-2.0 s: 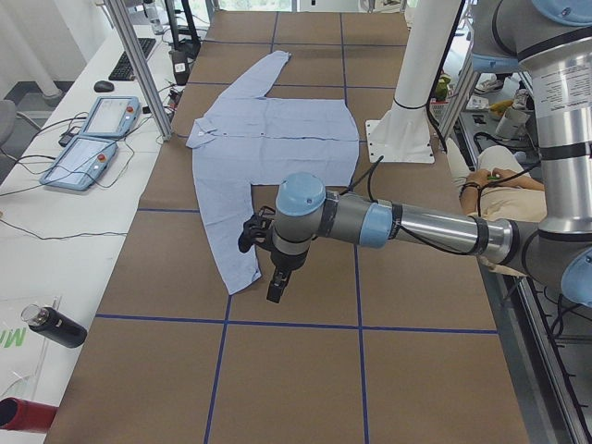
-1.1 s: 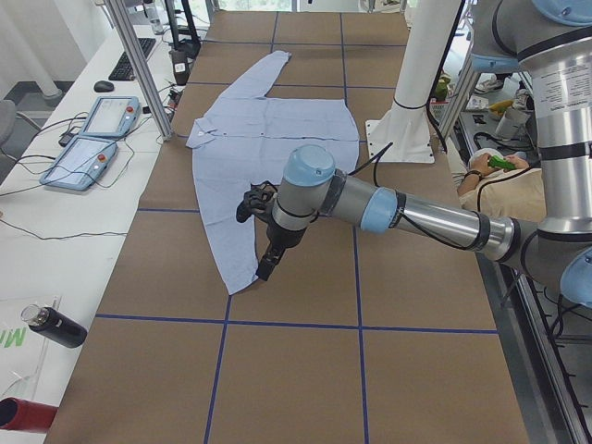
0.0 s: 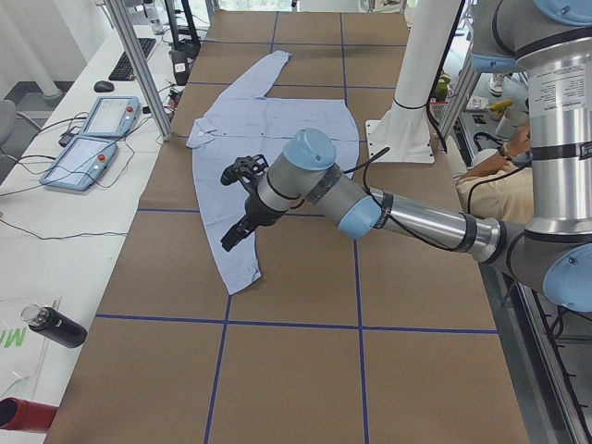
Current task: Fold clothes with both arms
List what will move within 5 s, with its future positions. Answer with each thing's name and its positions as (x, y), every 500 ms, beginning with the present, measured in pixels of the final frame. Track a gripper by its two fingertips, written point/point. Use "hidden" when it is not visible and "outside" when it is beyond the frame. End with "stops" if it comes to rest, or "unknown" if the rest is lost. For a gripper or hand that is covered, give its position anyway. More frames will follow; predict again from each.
robot's right gripper: (293, 8)/outside (290, 35)/(287, 26) (292, 53)/(290, 45) (293, 56)/(291, 49) (289, 60)/(287, 53) (288, 59)/(287, 55) (287, 55)/(287, 55) (276, 47)/(276, 47) (254, 66)/(254, 66) (239, 96)/(239, 96) (236, 118)/(236, 118)

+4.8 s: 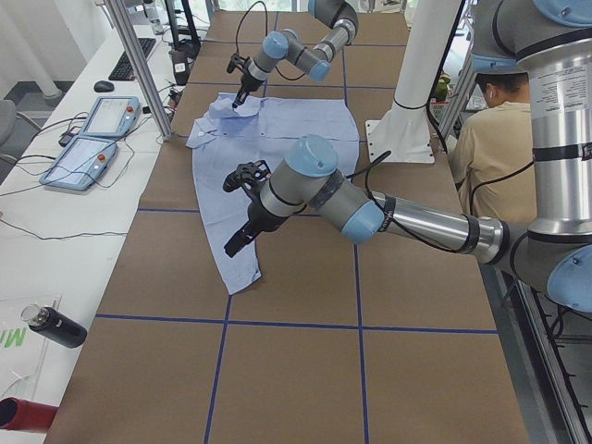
robot's left gripper: (229, 253)/(253, 233) (229, 255)/(253, 234) (229, 256)/(253, 235) (226, 260)/(249, 239) stops
robot's right gripper: (235, 110)/(235, 110) (239, 125)/(240, 125) (237, 138)/(240, 128) (234, 136)/(239, 122) (234, 138)/(242, 129) (241, 145)/(249, 138) (239, 148)/(244, 143) (236, 149)/(240, 145) (237, 156)/(241, 152) (237, 158)/(242, 153) (234, 131)/(243, 119)

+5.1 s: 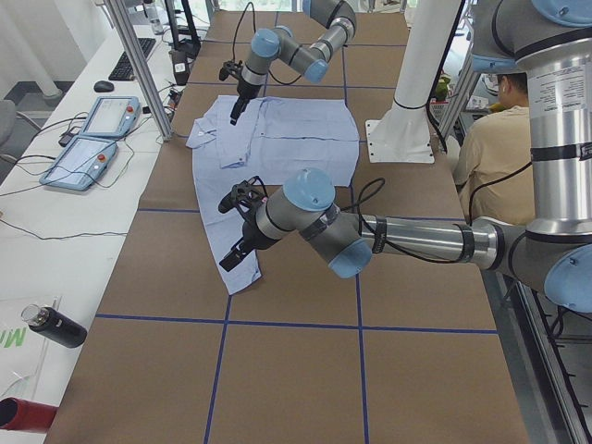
robot's left gripper: (223, 264)/(245, 241) (228, 271)/(243, 243) (236, 268)/(244, 241) (240, 268)/(243, 244) (246, 276)/(247, 256) (250, 286)/(250, 265) (251, 287)/(250, 267) (249, 284)/(250, 270) (249, 277)/(249, 274) (251, 261)/(251, 260) (238, 214)/(238, 214)
robot's right gripper: (234, 127)/(243, 114) (249, 70)/(251, 57) (264, 20)/(261, 11) (276, 4)/outside stops

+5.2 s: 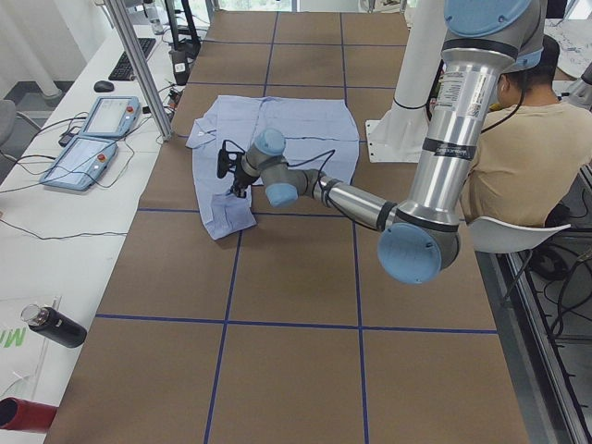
light blue shirt: (265, 152) (269, 147) (272, 143) stops
robot's left gripper: (233, 190)/(233, 189) (241, 130)/(241, 130) (240, 99)/(240, 99) (239, 92)/(239, 92) (249, 97)/(249, 97) (262, 104)/(262, 101) (266, 104)/(265, 89) (269, 120)/(272, 103) (286, 141)/(290, 122) (312, 163)/(313, 144) (334, 176)/(332, 160)
robot's right gripper: (278, 3)/outside (279, 3)/outside (279, 3)/outside (280, 4)/outside (280, 4)/outside (280, 4)/outside (279, 4)/outside (278, 30)/(278, 23) (300, 69)/(302, 62) (323, 83)/(325, 74) (326, 83)/(328, 75)

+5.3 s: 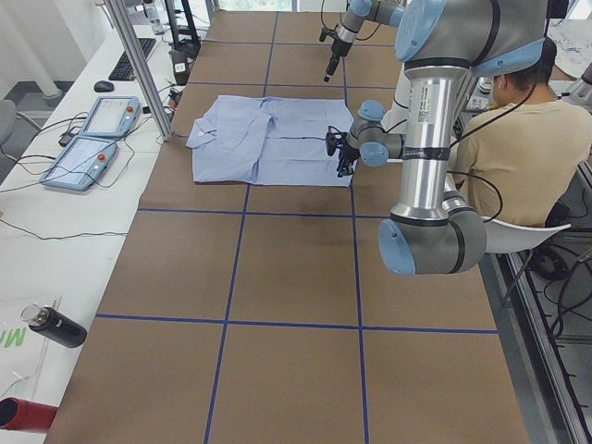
robot's left gripper: (339, 178)/(338, 170) (340, 183)/(339, 178) (341, 185)/(341, 180) (345, 185)/(344, 181) (346, 186)/(346, 181) (347, 188)/(346, 182) (347, 188)/(346, 184) (346, 184)/(346, 183) (346, 178)/(346, 178) stops
robot's right gripper: (326, 83)/(328, 75) (326, 83)/(327, 74) (326, 83)/(328, 75) (326, 83)/(328, 75) (327, 83)/(328, 75) (327, 84)/(328, 75) (327, 83)/(328, 75) (327, 83)/(328, 75) (330, 83)/(331, 75) (337, 89)/(338, 82) (339, 95)/(340, 91)

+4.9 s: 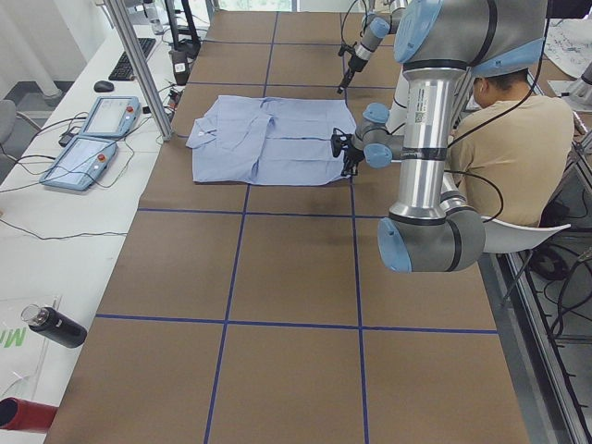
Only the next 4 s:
light blue shirt: (273, 142) (273, 142) (273, 142) (273, 141) (273, 141) (273, 141) (281, 133) (285, 131) (281, 137)
robot's left gripper: (343, 176)/(343, 175) (342, 173)/(342, 173) (342, 172)/(342, 172) (342, 172)/(342, 172) (342, 173)/(342, 172) (342, 169)/(342, 169) (353, 133)/(353, 132) (359, 113)/(359, 113) (310, 137)/(310, 137)
robot's right gripper: (339, 94)/(340, 90) (342, 98)/(343, 95) (342, 103)/(343, 101) (342, 103)/(342, 100) (343, 104)/(343, 102) (343, 102)/(343, 102) (347, 76)/(347, 76) (347, 48)/(347, 48) (320, 61)/(320, 61)

